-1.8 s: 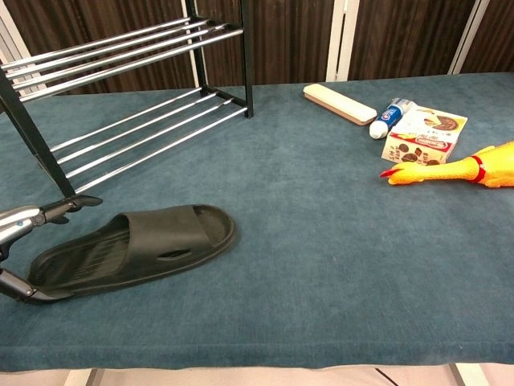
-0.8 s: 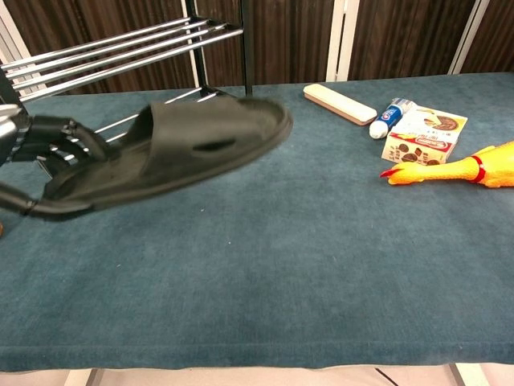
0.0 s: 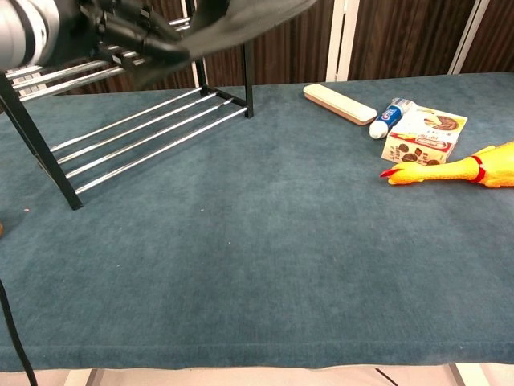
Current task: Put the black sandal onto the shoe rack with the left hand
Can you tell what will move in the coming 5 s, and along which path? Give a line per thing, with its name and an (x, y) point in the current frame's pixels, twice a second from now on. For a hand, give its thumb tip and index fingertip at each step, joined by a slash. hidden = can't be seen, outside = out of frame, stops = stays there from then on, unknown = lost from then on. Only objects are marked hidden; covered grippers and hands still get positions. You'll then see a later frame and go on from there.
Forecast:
black sandal: (220, 27) (173, 13) (145, 13) (138, 24) (147, 32) (151, 34) (152, 34) (152, 34) (148, 35) (138, 39) (149, 36)
left robot hand: (187, 55)/(178, 38) (161, 27)/(149, 11) (132, 29)/(118, 9) (122, 41)/(103, 15) (131, 44)/(106, 16) (146, 30)/(121, 7) (147, 28)/(130, 12) (123, 46)/(112, 31) (101, 60)/(89, 41) (91, 77)/(80, 59) (121, 68)/(113, 54)

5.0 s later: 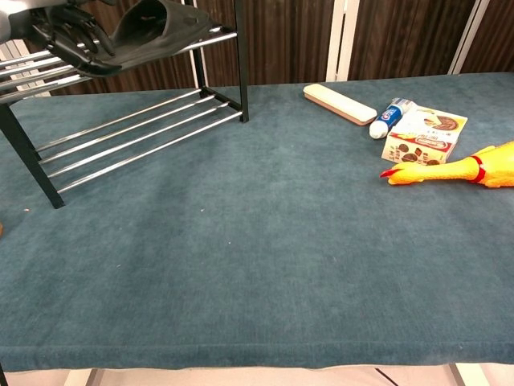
black sandal: (149, 36) (153, 35) (157, 34) (157, 34) (157, 34) (157, 34) (157, 32) stops
left robot hand: (121, 68)/(113, 54) (156, 60)/(149, 42) (187, 44)/(180, 25) (189, 41)/(175, 17) (171, 65)/(168, 21) (155, 64)/(158, 16) (158, 60)/(159, 12) (165, 55)/(164, 8) (166, 42)/(161, 2) (161, 32)/(157, 3) (135, 56)/(144, 28)

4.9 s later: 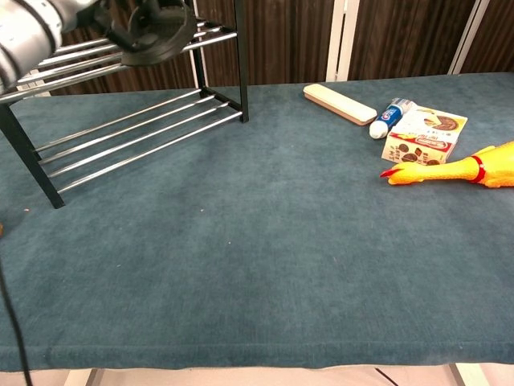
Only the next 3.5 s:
black sandal: (159, 29) (159, 28) (165, 26) (172, 23) (176, 21) stops
left robot hand: (149, 46)/(157, 14) (119, 78)/(126, 57) (147, 85)/(150, 69) (175, 74)/(177, 60) (188, 64)/(189, 48) (198, 59)/(199, 40) (163, 52)/(165, 14) outside

